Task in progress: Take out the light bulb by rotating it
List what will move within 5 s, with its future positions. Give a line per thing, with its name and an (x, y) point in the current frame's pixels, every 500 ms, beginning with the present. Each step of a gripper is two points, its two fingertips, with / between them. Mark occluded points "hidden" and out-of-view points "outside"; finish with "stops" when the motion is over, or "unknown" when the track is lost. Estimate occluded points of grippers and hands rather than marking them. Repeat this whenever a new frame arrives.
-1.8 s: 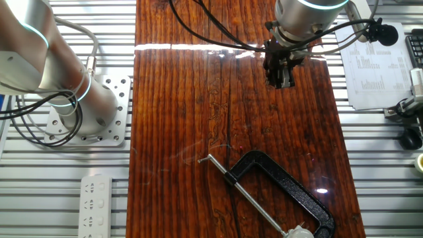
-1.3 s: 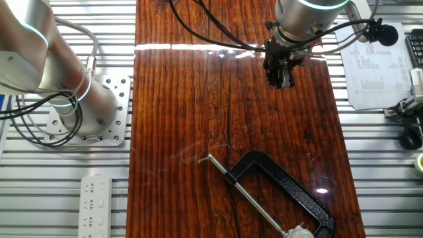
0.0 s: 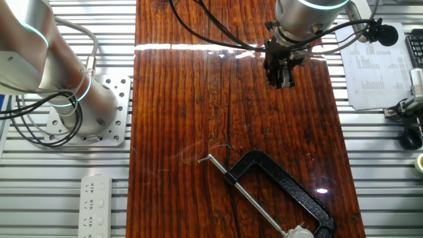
gripper: (269, 81)/(269, 81) (269, 81)/(269, 81) (269, 81)/(269, 81) (269, 81)/(269, 81) (269, 81)/(269, 81) (271, 90)/(271, 90) (278, 101)/(278, 101) stops

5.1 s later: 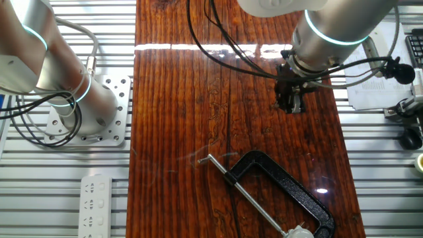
gripper: (278, 104)/(278, 104) (283, 119)/(283, 119) (286, 140)/(286, 140) (285, 140)/(285, 140) (285, 141)/(285, 141) (293, 159)/(293, 159) (297, 175)/(297, 175) (297, 175)/(297, 175) (296, 185)/(296, 185) (299, 201)/(299, 201) (298, 212)/(298, 212)

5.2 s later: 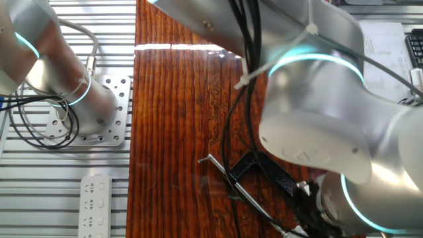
gripper: (298, 218)/(298, 218) (296, 224)/(300, 233) (298, 229)/outside (299, 227)/outside (301, 225)/outside (298, 225)/outside (298, 226)/outside (299, 229)/outside (299, 229)/outside stops

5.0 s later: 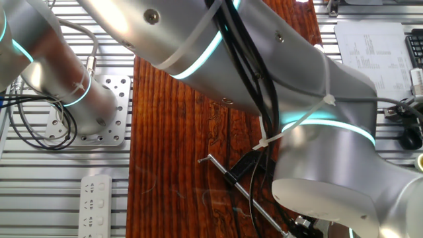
gripper: (296, 231)/outside (295, 232)/outside (295, 233)/outside (295, 234)/outside (295, 233)/(314, 235) (294, 234)/(313, 235) (294, 235)/(313, 234) (295, 236)/(313, 233) (295, 236)/(312, 232) (294, 237)/(314, 232) (290, 236)/(322, 230)

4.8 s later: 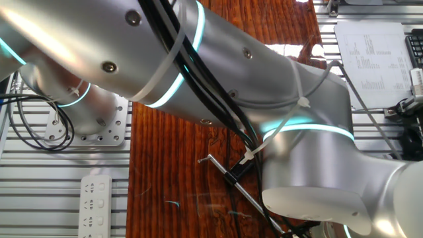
gripper: (291, 237)/(318, 230) (293, 235)/(328, 233) (296, 229)/outside (301, 226)/outside (301, 225)/outside (293, 221)/outside (296, 225)/outside (296, 224)/outside (297, 224)/outside (298, 224)/outside (300, 227)/outside

